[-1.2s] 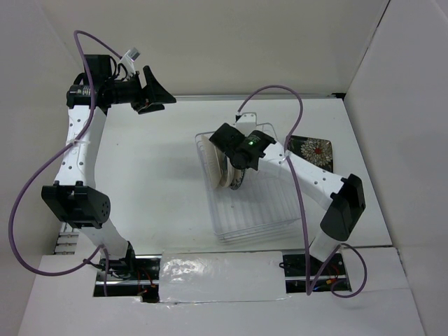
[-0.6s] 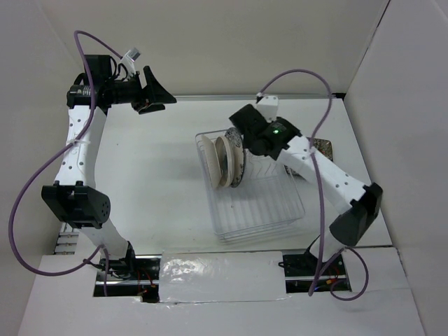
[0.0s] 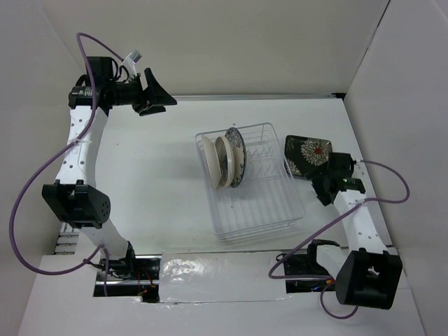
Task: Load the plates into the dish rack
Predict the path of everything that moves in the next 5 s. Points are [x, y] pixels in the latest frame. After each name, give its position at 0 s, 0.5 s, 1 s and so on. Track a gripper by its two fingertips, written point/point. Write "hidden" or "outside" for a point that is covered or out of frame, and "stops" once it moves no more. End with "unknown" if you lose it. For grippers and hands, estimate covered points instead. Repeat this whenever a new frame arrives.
black square floral plate: [308, 157] [308, 157] [308, 157] [313, 154] [323, 140] [321, 116] [287, 112] [266, 120] [253, 125] [246, 127] [244, 126]
robot's left gripper: [165, 108]/[176, 101] [165, 109]/[176, 101] [165, 108]/[176, 101] [165, 107]/[176, 100] [189, 102]/[201, 100] [216, 115]/[225, 119] [221, 119]/[230, 125] [224, 115]/[229, 123] [229, 118]/[231, 123] [229, 121]/[229, 121] [226, 122]/[226, 122]
robot's right gripper: [307, 178]/[318, 195] [314, 172]/[318, 189] [313, 168]/[315, 181] [318, 167]/[318, 167] [338, 163]/[338, 163] [343, 130]/[343, 130] [313, 119]/[313, 119] [296, 123]/[296, 123] [282, 126]/[282, 126] [276, 126]/[276, 126] [266, 122]/[274, 126]

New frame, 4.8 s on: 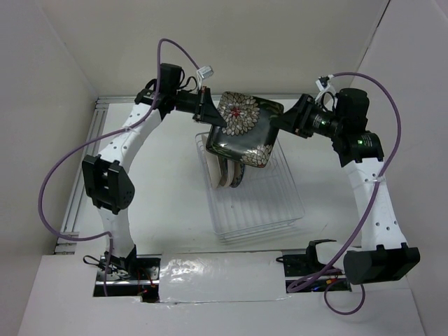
black square floral plate: [244, 129] [243, 123] [241, 123] [285, 116] [287, 122] [268, 135] [263, 141] [258, 146] [253, 151] [251, 152] [250, 153]
robot's left gripper: [227, 124]/[227, 124] [224, 119]/[224, 119] [220, 121]/[223, 120] [182, 100]/[193, 97] [158, 98]/[168, 93] [158, 99]/[168, 95] stops
robot's right gripper: [271, 122]/[277, 124] [261, 127]/[270, 131] [262, 127]/[263, 128] [309, 106]/[311, 107] [304, 130]/[305, 130] [281, 130]/[283, 130] [277, 134]/[278, 134] [271, 140]/[272, 140] [263, 142]/[265, 142] [258, 142]/[262, 141] [247, 141]/[268, 137]

